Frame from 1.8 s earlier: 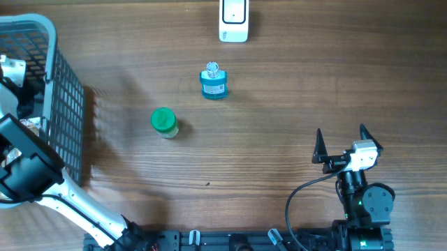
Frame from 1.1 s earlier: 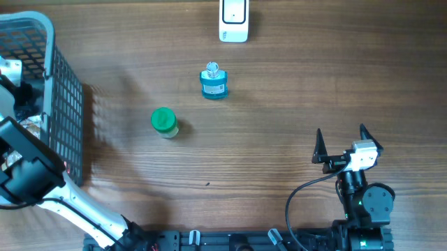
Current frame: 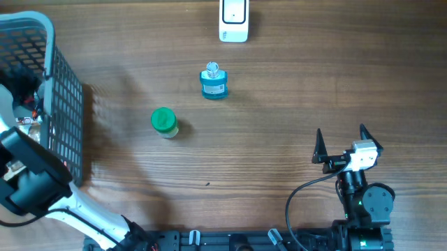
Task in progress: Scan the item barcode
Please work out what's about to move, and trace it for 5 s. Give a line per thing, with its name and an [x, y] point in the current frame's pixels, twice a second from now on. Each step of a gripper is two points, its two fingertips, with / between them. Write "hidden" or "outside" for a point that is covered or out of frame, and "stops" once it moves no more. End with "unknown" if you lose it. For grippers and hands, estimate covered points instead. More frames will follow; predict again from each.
black and red packet: [28, 102] [29, 100] [28, 98] [26, 96] [25, 94] [21, 95] [20, 95] [6, 85] [29, 56] [152, 47] [215, 103]
robot's left gripper: [7, 108]/[32, 84] [9, 122]/[32, 102] outside/[25, 100] [0, 106]/[28, 103] [2, 113]/[25, 109] [15, 107]/[15, 107] [16, 108]/[16, 108] outside outside [156, 60]/[157, 60] [213, 121]/[214, 121]

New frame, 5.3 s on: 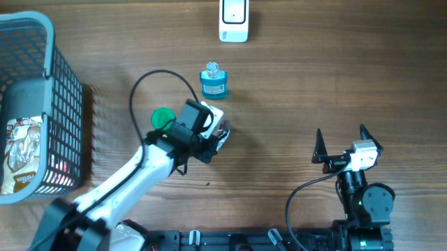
black and red packet: [217, 133] [212, 125] stops
robot's left gripper: [210, 141]/[210, 141] [202, 126]/[225, 140] outside/[36, 34] outside [21, 133]/[57, 119] [19, 139]/[57, 131] [31, 122]/[68, 118] outside/[35, 135] [1, 122]/[39, 109] [21, 133]/[58, 124] [3, 148]/[43, 142]

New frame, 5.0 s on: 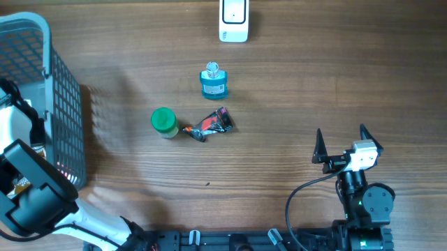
cream and brown snack pouch: [29, 153] [27, 149] [28, 149] [40, 133] [65, 119] [131, 127] [197, 135] [236, 140] stops
robot's left gripper: [3, 148]/[43, 142] [19, 146]/[28, 145] [21, 142]/[26, 141] outside [53, 76]/[60, 75] [209, 99]/[213, 100] [243, 125]/[249, 128] [243, 103]/[275, 125] outside/[40, 75] outside/[3, 101] [17, 152]/[37, 118]

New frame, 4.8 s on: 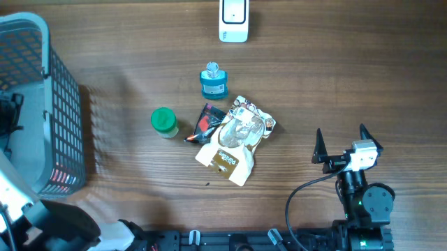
small red and white pack: [60, 178] [60, 178] [60, 178] [60, 178] [60, 175] hidden [47, 160] [35, 106] [101, 67] [236, 101] [268, 116]
robot's left gripper: [7, 146]/[18, 107] [35, 171]/[59, 141] [39, 182]/[64, 154] [48, 181]/[70, 152] [57, 174]/[68, 158] [58, 189]/[78, 159] [67, 179]/[74, 168] outside [117, 51]/[129, 43] [248, 83]/[262, 86] [276, 112]/[288, 118]

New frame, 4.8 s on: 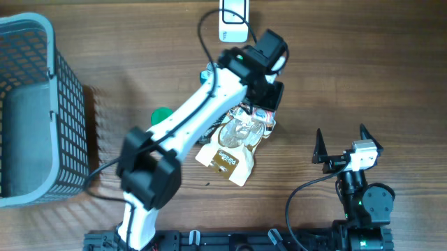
small red and white pack: [262, 116] [277, 116] [293, 117] [299, 117] stops
robot's left gripper: [265, 101]/[278, 104] [289, 112]/[298, 120] [285, 104]/[301, 126] [291, 77]/[313, 105] [173, 60]/[225, 90] [75, 87]/[138, 86] outside/[27, 10] outside outside/[39, 0] outside/[41, 4] outside/[41, 4]
robot's right gripper: [319, 129]/[359, 125] [319, 129]/[359, 125] [321, 128]/[361, 123] [339, 149]/[384, 145] [304, 187]/[334, 164] [299, 105]/[330, 111] [286, 90]/[325, 92] [285, 102]/[323, 102] [281, 109]/[314, 110] [279, 114]/[310, 115] [285, 114]/[316, 115]

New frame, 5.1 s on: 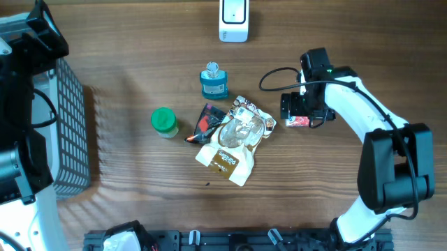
small red and white pack: [299, 117] [300, 118] [301, 118] [294, 123] [282, 131] [265, 125] [256, 114] [252, 88] [249, 52] [236, 30] [223, 9]
robot's left gripper: outside/[41, 4] outside/[41, 4] outside/[41, 4] outside/[41, 4] outside/[46, 11] [35, 83]/[81, 66] [37, 85]/[83, 68] stops
robot's right gripper: [284, 114]/[316, 115] [283, 114]/[314, 115] [289, 117]/[313, 118] [288, 122]/[308, 125] [275, 133]/[294, 141] [252, 118]/[265, 135] [246, 101]/[254, 122] [245, 91]/[250, 115] [240, 46]/[250, 53] [237, 8]/[256, 4] [215, 10]/[233, 2]

